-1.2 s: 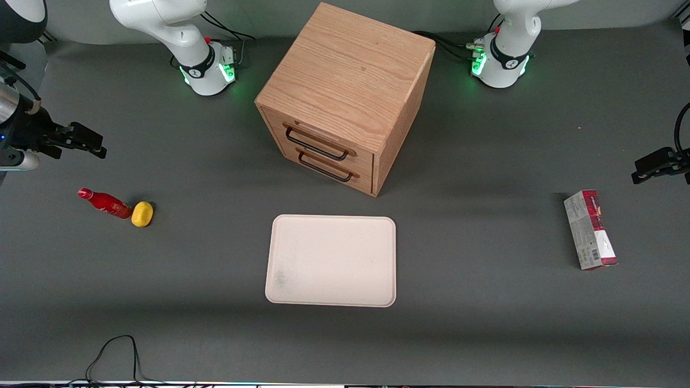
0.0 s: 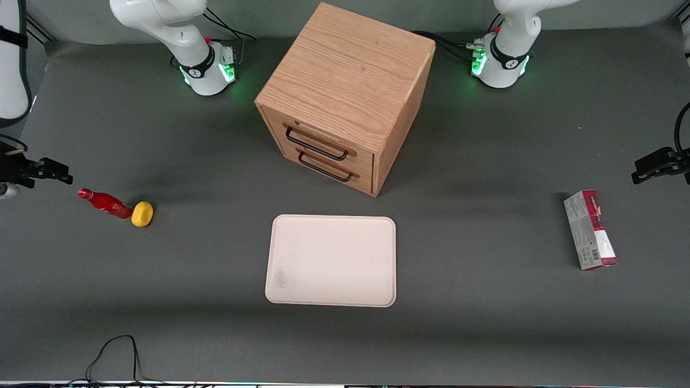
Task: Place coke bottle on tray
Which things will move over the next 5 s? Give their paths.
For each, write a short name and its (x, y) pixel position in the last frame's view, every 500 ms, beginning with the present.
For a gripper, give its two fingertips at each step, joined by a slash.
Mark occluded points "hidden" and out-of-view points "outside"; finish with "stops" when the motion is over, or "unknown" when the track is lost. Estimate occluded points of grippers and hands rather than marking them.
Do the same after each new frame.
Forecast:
red coke bottle: (107, 203) (107, 203) (107, 203) (108, 204) (109, 206) (140, 208) (201, 215) (263, 260) (283, 280) stops
gripper: (36, 185)/(71, 181) (66, 193)/(98, 189) (75, 195)/(105, 191) (87, 196)/(99, 194) (91, 199)/(101, 197) (84, 192)/(98, 190) (180, 203)/(194, 200) (260, 258)/(272, 255) (269, 270)/(281, 268) (240, 273)/(276, 270) (144, 230)/(180, 233)

